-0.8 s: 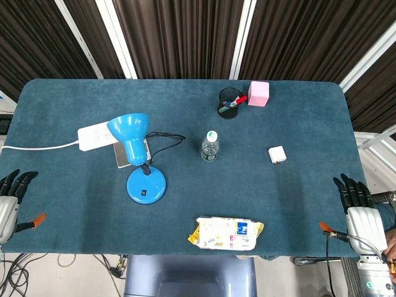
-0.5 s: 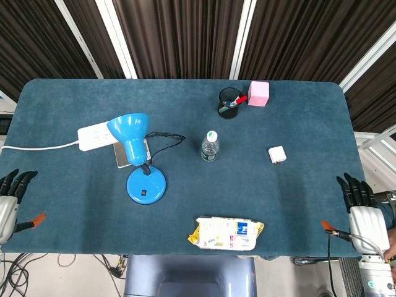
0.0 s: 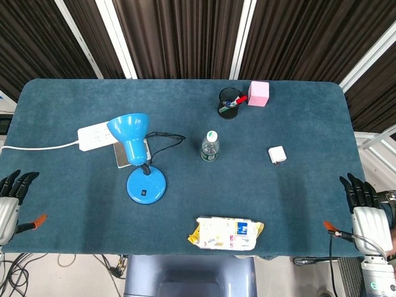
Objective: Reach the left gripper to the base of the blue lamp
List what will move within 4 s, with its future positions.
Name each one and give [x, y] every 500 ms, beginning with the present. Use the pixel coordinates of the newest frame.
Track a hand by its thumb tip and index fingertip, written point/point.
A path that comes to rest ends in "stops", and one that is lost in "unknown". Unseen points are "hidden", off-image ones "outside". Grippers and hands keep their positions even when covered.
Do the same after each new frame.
left robot hand: [46, 215]/[38, 173] [49, 200]/[48, 170] [93, 202]/[107, 183] [115, 210]/[128, 192] [123, 210]/[137, 192] [130, 209]/[145, 192] [131, 209]/[145, 192] [126, 207]/[138, 187] [105, 201]/[109, 166]

